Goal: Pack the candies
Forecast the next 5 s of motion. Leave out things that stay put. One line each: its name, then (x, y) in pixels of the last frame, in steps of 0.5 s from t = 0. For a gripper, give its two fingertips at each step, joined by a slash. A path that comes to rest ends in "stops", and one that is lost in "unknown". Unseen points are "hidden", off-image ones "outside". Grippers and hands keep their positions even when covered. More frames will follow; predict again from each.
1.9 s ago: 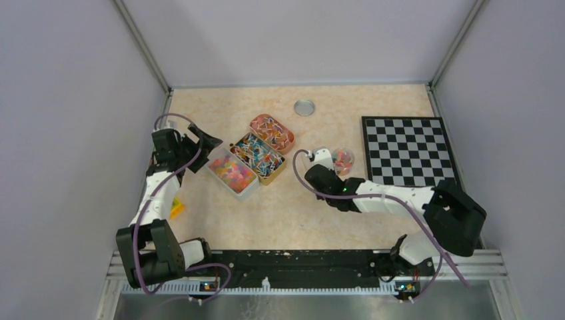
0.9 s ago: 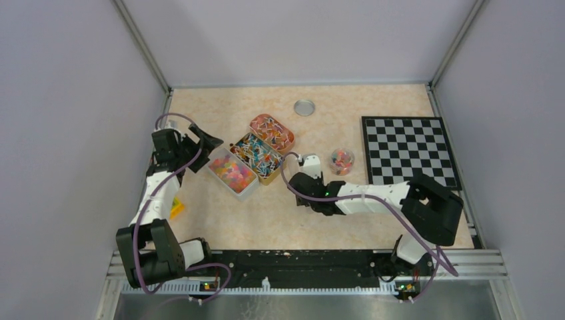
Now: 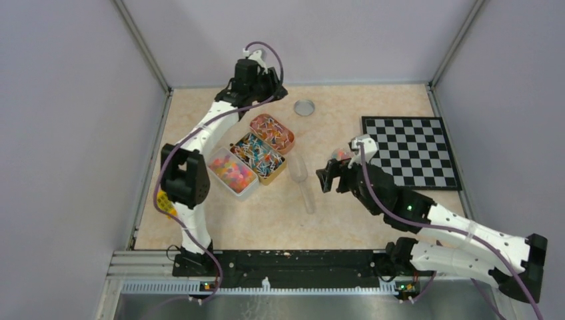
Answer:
round silver lid: (305, 107) (305, 107) (305, 107) (306, 111) (305, 110) (299, 108) (292, 122) (296, 139) (298, 143) stops
robot's left gripper: (276, 95)/(285, 92) (287, 111)/(291, 110) (294, 108)/(298, 107) (298, 110)/(298, 110) (297, 109)/(297, 109) (295, 110)/(295, 110) (293, 125)/(293, 125) (299, 142)/(299, 142) (300, 146)/(300, 146) (301, 148)/(301, 148) (302, 155)/(296, 142)
robot's right gripper: (318, 170)/(341, 164) (330, 173)/(352, 166) (331, 175)/(354, 168) (327, 174)/(349, 167) (314, 170)/(335, 162) (305, 164)/(327, 148) (297, 164)/(318, 140) (290, 158)/(312, 133) stops

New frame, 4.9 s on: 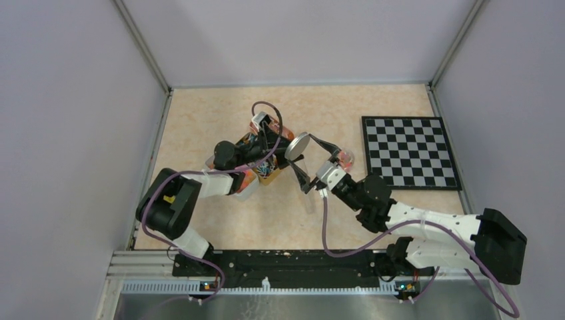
round silver lid: (298, 146) (322, 130) hidden (342, 156) stops
robot's left gripper: (303, 154)/(298, 143) (256, 135)/(257, 122) (232, 127)/(251, 123) (223, 139)/(247, 138) (220, 141)/(245, 139) (221, 141)/(245, 139) (221, 141)/(245, 139) (220, 141)/(245, 139) (221, 141)/(246, 140) (245, 146)/(261, 146) (303, 136)/(314, 137)
robot's right gripper: (289, 157)/(308, 135) (310, 138)/(332, 123) (333, 149)/(355, 139) (339, 159)/(359, 151) (338, 161)/(357, 153) (334, 163)/(353, 155) (333, 161)/(352, 153) (334, 162)/(355, 154) (334, 162)/(355, 153) (335, 148)/(354, 142) (353, 149)/(360, 151)

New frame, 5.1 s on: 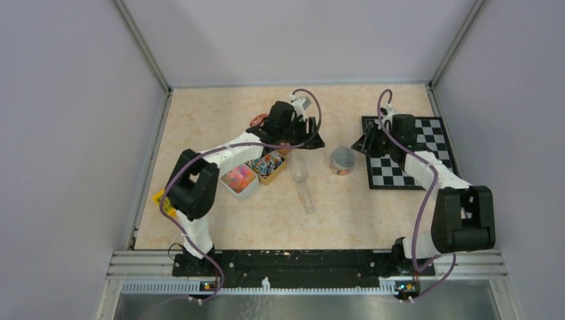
robot's left gripper: (313, 143)/(324, 144) (329, 148)/(338, 150) (332, 151)/(337, 152) (332, 153)/(335, 153) (332, 159)/(336, 160) (331, 161)/(334, 161) (327, 165)/(335, 164) (327, 157)/(333, 157) (327, 159)/(329, 159) stops
robot's right gripper: (352, 147)/(359, 148) (353, 150)/(358, 152) (352, 155)/(356, 155) (352, 155)/(354, 156) (351, 158)/(354, 159) (350, 157)/(352, 158) (347, 140)/(357, 144) (350, 159)/(355, 162) (347, 164)/(348, 165) (349, 153)/(352, 154) (340, 160)/(340, 160)

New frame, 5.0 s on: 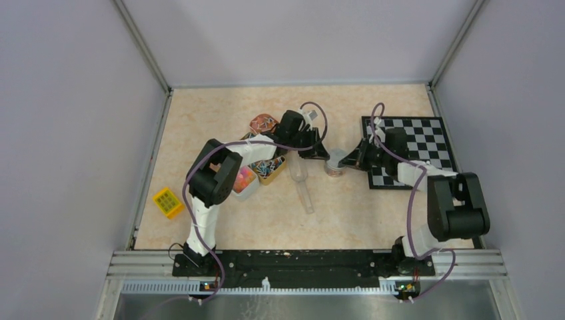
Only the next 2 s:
robot's left gripper: (326, 158)/(329, 158) (326, 157)/(329, 156) (304, 110)/(319, 107) (283, 106)/(300, 113) (264, 130)/(283, 141)
robot's right gripper: (339, 162)/(339, 162) (337, 160)/(337, 160) (346, 124)/(358, 126) (361, 136)/(383, 134) (364, 157)/(385, 154)

